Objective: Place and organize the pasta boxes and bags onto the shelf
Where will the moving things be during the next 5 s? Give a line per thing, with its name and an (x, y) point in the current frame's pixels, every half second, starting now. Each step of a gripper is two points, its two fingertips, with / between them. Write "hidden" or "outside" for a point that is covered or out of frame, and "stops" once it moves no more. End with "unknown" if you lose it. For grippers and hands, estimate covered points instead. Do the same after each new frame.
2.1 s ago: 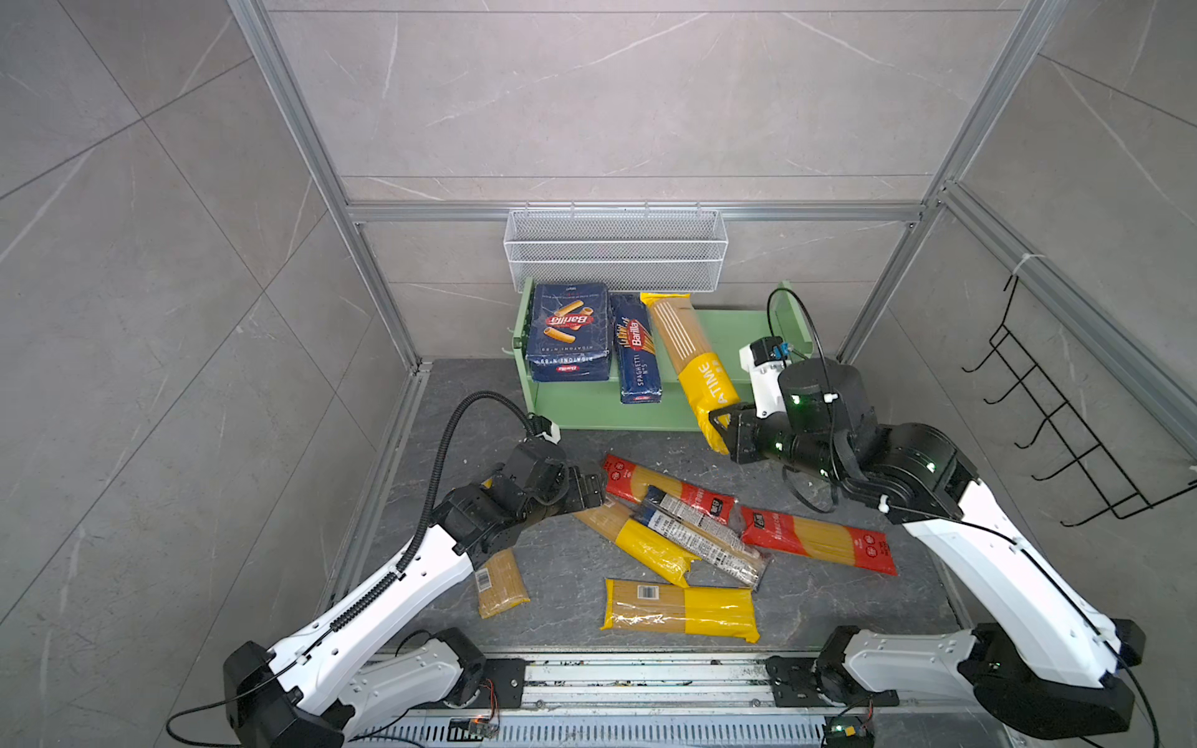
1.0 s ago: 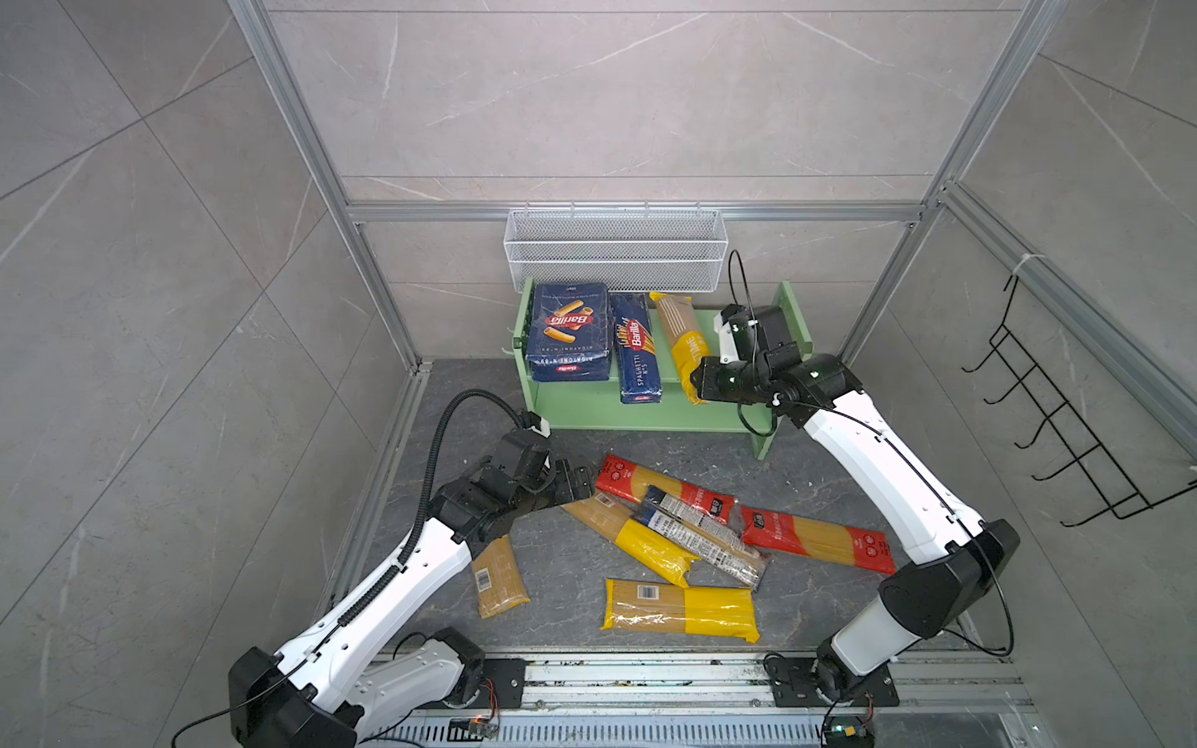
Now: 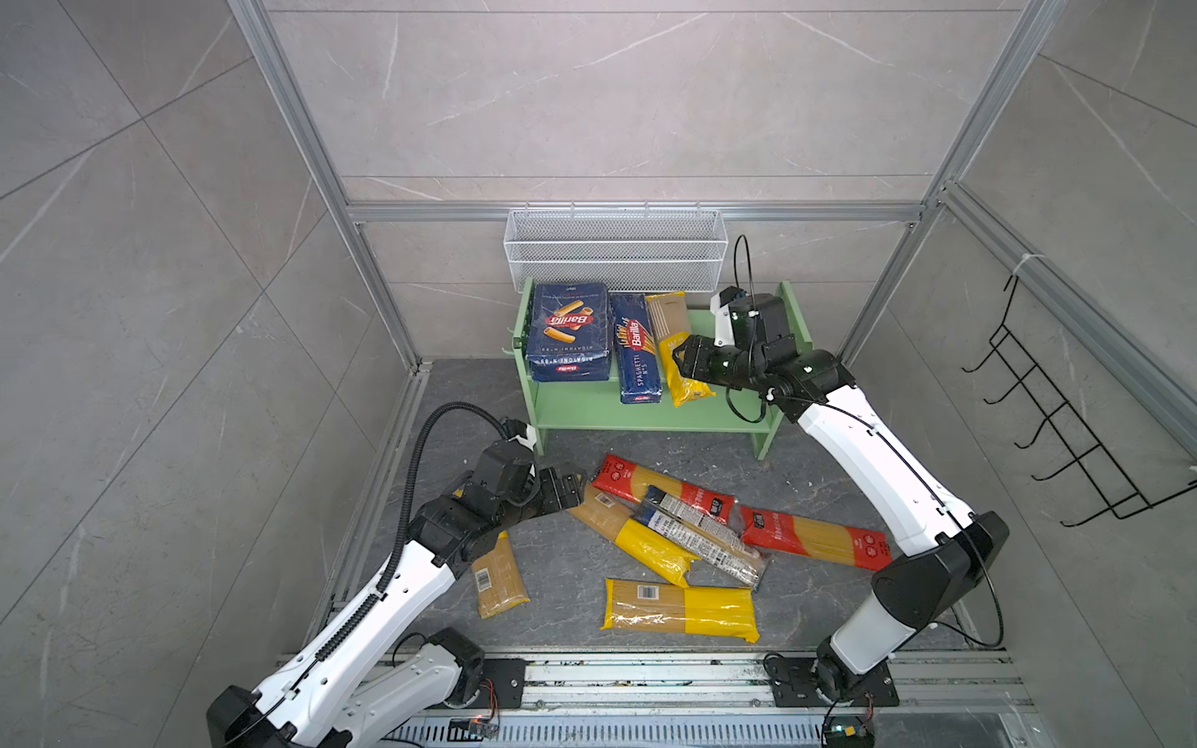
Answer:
yellow spaghetti bag: (630, 533) (630, 533) (630, 533) (630, 533) (630, 533) (630, 533) (630, 533) (629, 530) (622, 519) stops
robot's left gripper: (539, 488)/(585, 476) (533, 495)/(580, 482) (515, 522)/(562, 508) (503, 544)/(549, 527) (499, 550)/(545, 531) (494, 553)/(541, 534) (491, 552)/(539, 533) (491, 552)/(539, 533) (489, 551)/(537, 532) stops
robot's right gripper: (673, 353)/(697, 358) (695, 345)/(728, 349) (679, 461)/(711, 454) (682, 560)/(712, 548) (671, 597)/(701, 579) (640, 581)/(676, 556) (641, 563)/(676, 542) (639, 565)/(670, 546) (633, 545)/(645, 537) (629, 541)/(640, 535) (626, 542)/(635, 539)

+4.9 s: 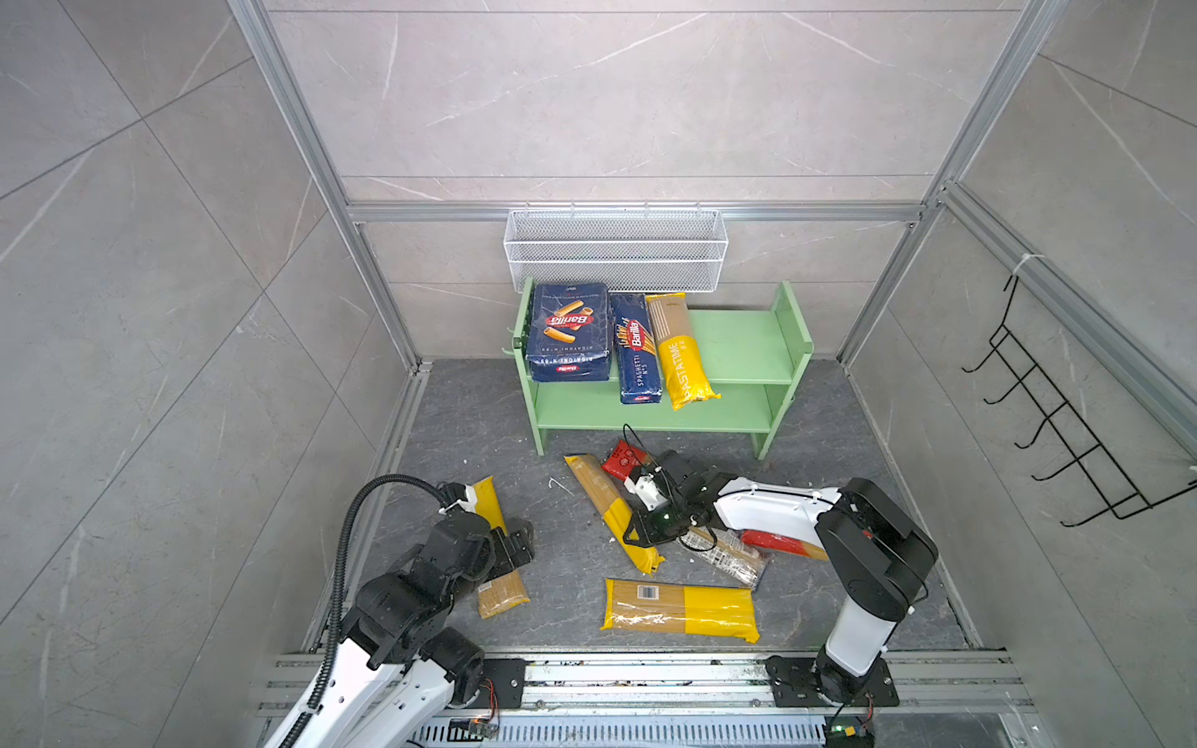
yellow spaghetti bag: (615, 512) (621, 516) (627, 518) (634, 515) (642, 511) (664, 527) (684, 543) (700, 546) (711, 532) (706, 498) (696, 442)
robot's left gripper: (482, 548)/(531, 527) (483, 543)/(532, 523) (484, 542)/(533, 522) (501, 543)/(548, 524) (508, 540)/(555, 521) (508, 539)/(553, 520) (506, 545)/(552, 526) (508, 547)/(554, 527) (509, 541)/(555, 522) (511, 536)/(558, 517) (519, 513)/(566, 496)
robot's right gripper: (625, 540)/(634, 538) (632, 543)/(640, 542) (635, 544)/(642, 544) (640, 540)/(647, 540) (650, 535)/(655, 536) (676, 558)/(682, 558) (700, 578)/(705, 577) (716, 580)/(721, 579) (730, 571)/(733, 569) (721, 534)/(725, 533) (700, 482)/(705, 482)

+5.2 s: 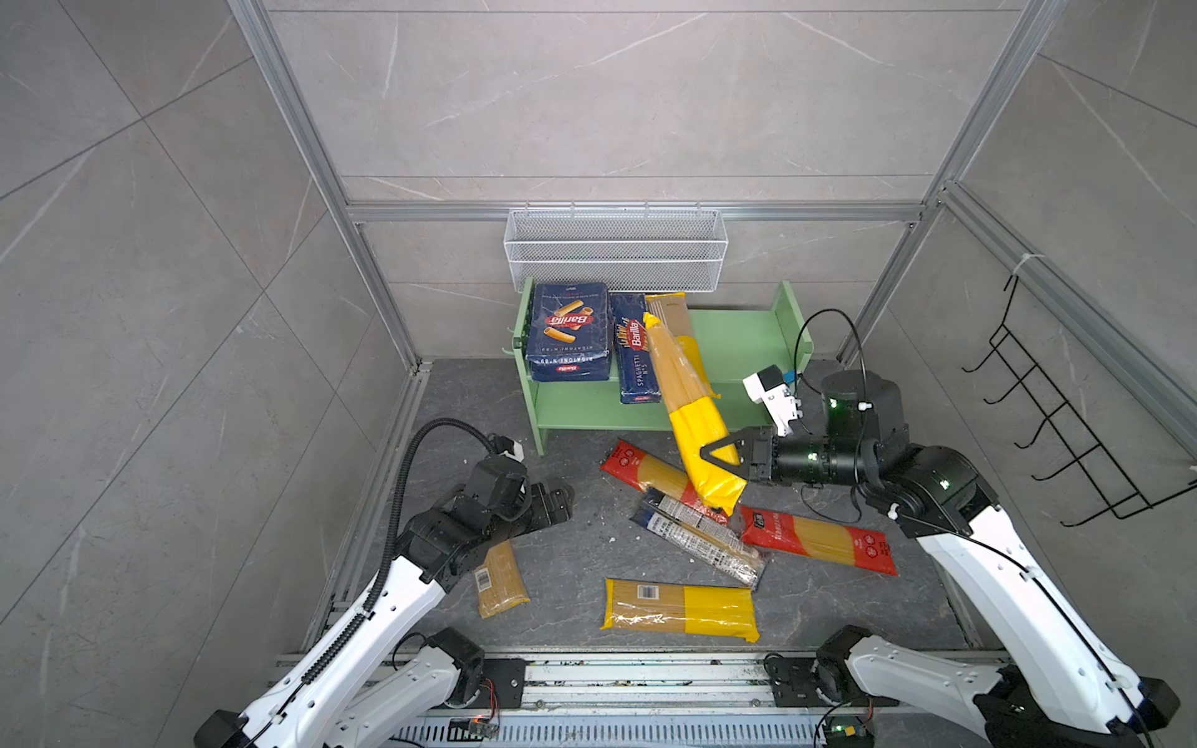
yellow spaghetti bag: (694, 417) (732, 350) (745, 329) (750, 334) (753, 341) (744, 344) (733, 348) stops
robot's left gripper: (525, 507)/(572, 492) (541, 486)/(588, 473) (549, 478)/(596, 467) (551, 476)/(598, 466) (553, 476)/(599, 465) (552, 478)/(598, 468) (547, 479)/(593, 470) (533, 500)/(579, 489) (507, 541)/(553, 524) (487, 573)/(534, 544) (477, 588)/(522, 554)
robot's right gripper: (702, 452)/(707, 453) (738, 377)/(742, 382) (743, 350)/(747, 356) (743, 348)/(748, 353) (753, 361)/(760, 366) (746, 354)/(759, 362) (740, 338)/(757, 347) (750, 355)/(771, 360) (728, 481)/(755, 480) (698, 525)/(727, 521) (674, 525)/(701, 520)

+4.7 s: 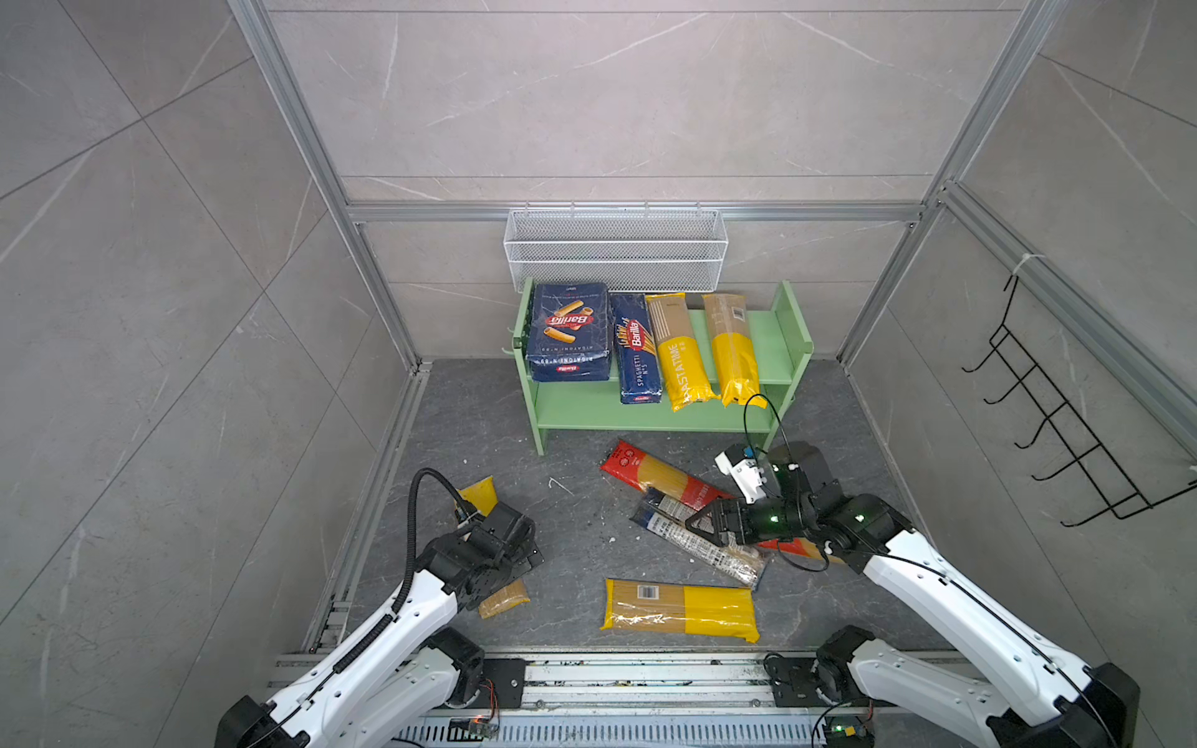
yellow spaghetti bag: (488, 548) (488, 548) (488, 548) (493, 543) (500, 534) (525, 539) (552, 547) (559, 532) (563, 514) (567, 496) (569, 468)
robot's left gripper: (482, 583)/(528, 551) (479, 588)/(523, 554) (470, 593)/(512, 558) (483, 578)/(519, 549) (499, 562)/(521, 547) (554, 551)/(574, 542) (552, 570)/(572, 564) (549, 562)/(568, 560) (558, 540)/(577, 540) (550, 515)/(570, 515) (556, 485)/(575, 486)
robot's right gripper: (686, 525)/(714, 520) (668, 526)/(694, 520) (666, 519)/(690, 512) (669, 521)/(694, 513) (677, 525)/(702, 516) (684, 529)/(710, 520) (686, 528)/(713, 519) (686, 523)/(713, 514) (686, 521)/(712, 511) stops

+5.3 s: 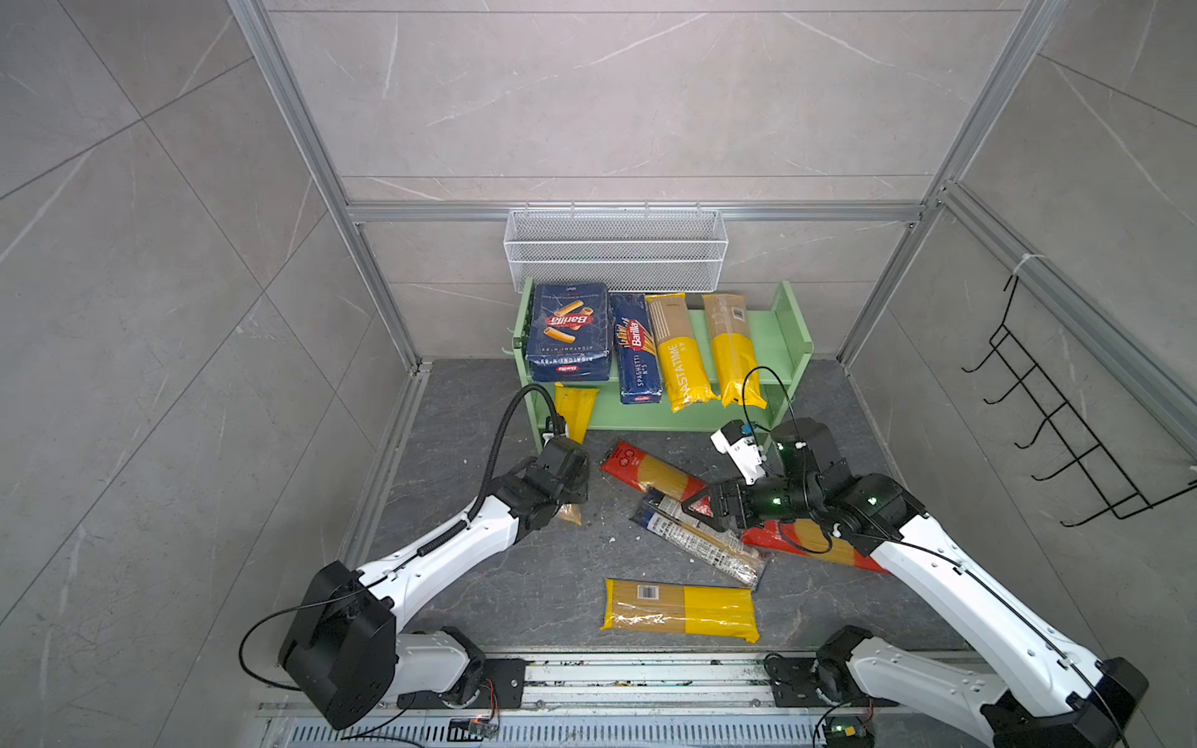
yellow spaghetti bag: (570, 453) (571, 432) (572, 413) (572, 410) (574, 411) (574, 412) (574, 413) (574, 413) (574, 413) (575, 410) (577, 403)
robot's left gripper: (560, 472)/(578, 472) (563, 444)/(581, 443) (565, 430)/(582, 429) (564, 426)/(581, 425) (560, 425)/(588, 424) (555, 410)/(588, 408) (552, 426)/(584, 423) (553, 448)/(568, 446) (564, 491)/(571, 491) (569, 478)/(574, 478) (567, 463)/(571, 463)

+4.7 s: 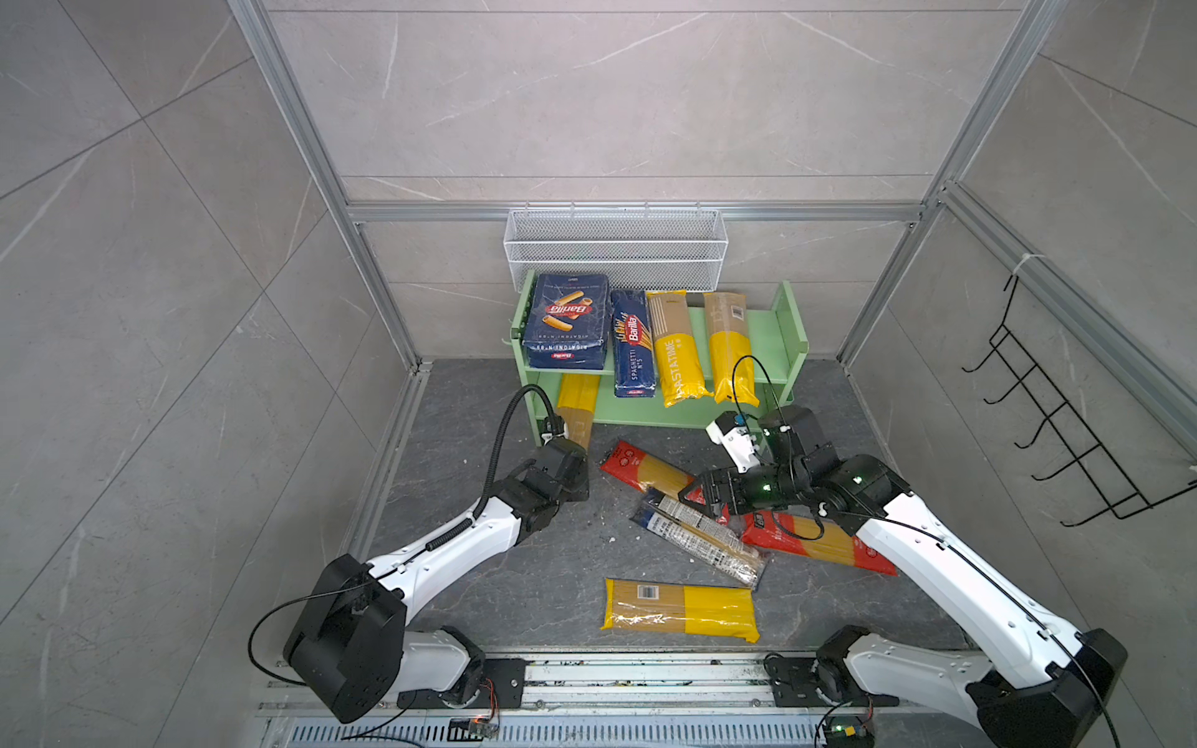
yellow spaghetti bag: (681, 610) (681, 610) (681, 610) (681, 610) (681, 610) (681, 610) (681, 610) (674, 608) (638, 591) (596, 558) (580, 546)
robot's left gripper: (567, 469)/(572, 469) (569, 456)/(572, 456) (566, 450)/(584, 450) (550, 478)/(582, 477) (516, 519)/(552, 513) (499, 536)/(548, 523) (483, 554)/(533, 536) (473, 559)/(523, 538) (464, 560)/(514, 537) stops
robot's right gripper: (680, 497)/(710, 490) (676, 489)/(707, 482) (675, 489)/(707, 481) (677, 516)/(711, 507) (678, 580)/(716, 559) (678, 621)/(715, 583) (665, 632)/(697, 591) (656, 622)/(680, 591) (615, 588)/(626, 577) (569, 548)/(577, 540) (561, 546)/(584, 523)

